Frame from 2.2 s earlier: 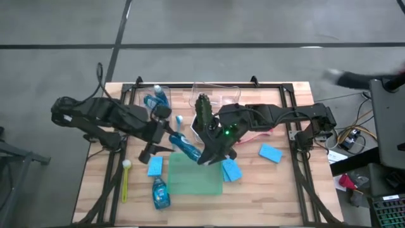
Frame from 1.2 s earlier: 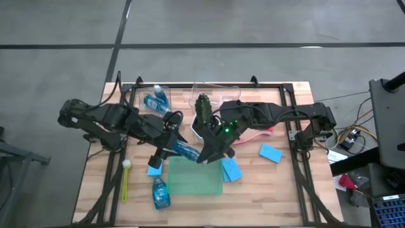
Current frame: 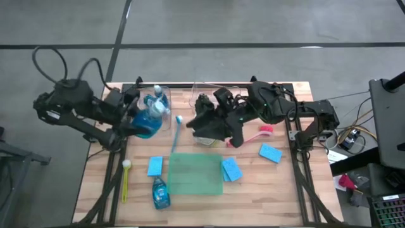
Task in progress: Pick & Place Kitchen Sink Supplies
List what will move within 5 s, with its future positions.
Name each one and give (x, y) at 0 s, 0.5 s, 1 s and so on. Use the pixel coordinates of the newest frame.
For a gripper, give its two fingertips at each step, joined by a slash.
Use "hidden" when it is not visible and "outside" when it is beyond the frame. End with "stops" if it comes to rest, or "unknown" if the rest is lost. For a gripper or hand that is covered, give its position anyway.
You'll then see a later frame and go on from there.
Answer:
blue dish soap bottle: (147, 121) (144, 111) (149, 104) (150, 103) (155, 102) (158, 103) (156, 114) (156, 124) (158, 129) (158, 129) (152, 125)
robot's left gripper: (155, 122)/(151, 130) (153, 112)/(148, 120) (161, 104)/(157, 113) (158, 104)/(154, 113) (164, 104)/(160, 112) (167, 107)/(163, 116) (163, 104)/(157, 116) (153, 104)/(146, 116) (155, 110)/(151, 118) (154, 111)/(151, 118) (146, 108)/(143, 114)
robot's right gripper: (193, 134)/(187, 126) (185, 108)/(185, 97) (164, 125)/(165, 113) (154, 128)/(155, 112) (154, 127)/(155, 109) (154, 123)/(155, 110) (154, 124)/(155, 115) (161, 142)/(163, 135) (163, 144)/(164, 137) (164, 144)/(165, 137) (162, 142)/(164, 133)

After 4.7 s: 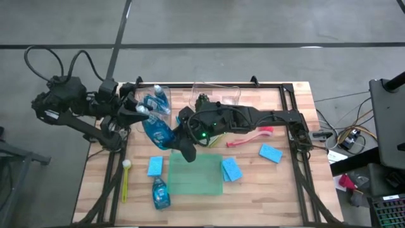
blue dish soap bottle: (158, 129) (148, 123) (142, 116) (146, 110) (151, 111) (156, 116) (160, 121) stops
robot's left gripper: (151, 111)/(149, 117) (142, 107)/(139, 113) (140, 95)/(142, 100) (142, 91)/(146, 94) (148, 102)/(153, 104) (153, 107)/(158, 108) (160, 111)/(165, 112) (162, 113)/(169, 114) (164, 111)/(172, 113) (171, 145)/(176, 146) (155, 171)/(161, 171)
robot's right gripper: (163, 143)/(165, 136) (162, 143)/(165, 132) (162, 142)/(165, 131) (194, 122)/(190, 106) (226, 101)/(222, 83) (224, 97)/(221, 81) (224, 99)/(222, 84) (225, 99)/(222, 84) (226, 102)/(223, 87) (226, 108)/(223, 94) (228, 112)/(225, 97)

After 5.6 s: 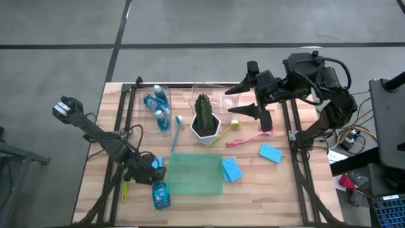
blue dish soap bottle: (161, 193) (161, 193) (161, 193) (160, 193) (159, 192) (156, 181) (152, 160) (150, 138) (149, 125) (148, 114) (151, 114)
robot's left gripper: (151, 185)/(158, 184) (150, 177)/(160, 176) (153, 175)/(163, 173) (153, 178)/(161, 177) (155, 176)/(159, 176) (151, 168)/(155, 168) (141, 145)/(146, 144) (140, 124)/(145, 124) (140, 108)/(145, 110) (137, 99)/(143, 100) (140, 99)/(146, 99)
robot's right gripper: (228, 111)/(225, 95) (228, 110)/(225, 96) (227, 111)/(224, 97) (225, 112)/(223, 99) (225, 112)/(223, 98) (225, 112)/(222, 98) (224, 107)/(222, 93) (223, 107)/(221, 93) (222, 104)/(220, 91) (221, 101)/(219, 87) (221, 100)/(219, 86)

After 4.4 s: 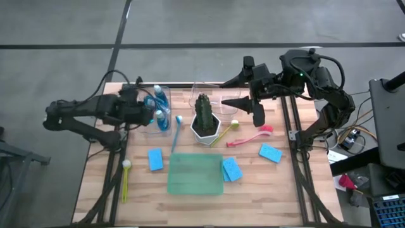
robot's left gripper: (137, 100)/(143, 102) (139, 98)/(145, 98) (143, 102)/(148, 102) (144, 105)/(150, 104) (146, 101)/(152, 101) (153, 102)/(159, 103) (163, 140)/(168, 142) (150, 159)/(156, 158) (147, 158)/(156, 156) (151, 158)/(153, 158) (157, 156)/(157, 156)

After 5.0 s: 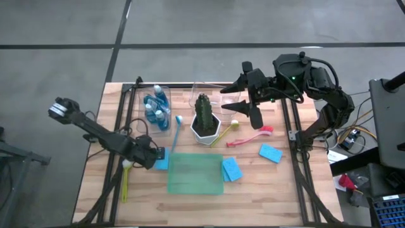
blue sponge: (161, 159) (172, 159) (183, 160) (192, 172) stops
robot's left gripper: (157, 156)/(157, 156) (162, 149)/(162, 149) (179, 156)/(179, 156) (188, 168)/(188, 168) (188, 167)/(189, 167) (187, 168)/(193, 168) (186, 147)/(189, 149) (177, 133)/(177, 136) stops
robot's right gripper: (221, 107)/(220, 94) (221, 107)/(220, 94) (220, 107)/(219, 95) (221, 110)/(220, 97) (222, 111)/(221, 99) (230, 117)/(229, 106) (242, 130)/(246, 122) (237, 158)/(243, 152) (236, 165)/(242, 160) (234, 165)/(239, 163) (234, 164)/(236, 163)

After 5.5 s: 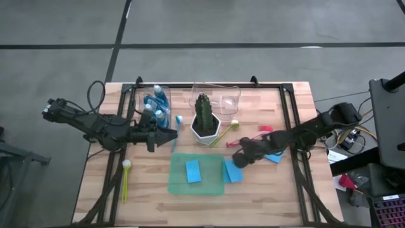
blue sponge: (234, 170) (225, 161) (210, 161) (195, 170) (194, 172) (192, 169) stops
robot's right gripper: (236, 164)/(236, 164) (235, 154)/(235, 154) (211, 154)/(211, 154) (196, 164)/(196, 164) (196, 164)/(196, 164) (196, 162)/(196, 162) (194, 162)/(194, 162) (191, 163)/(194, 162) (192, 174)/(194, 172) (225, 172)/(229, 170) (232, 170)/(239, 169)

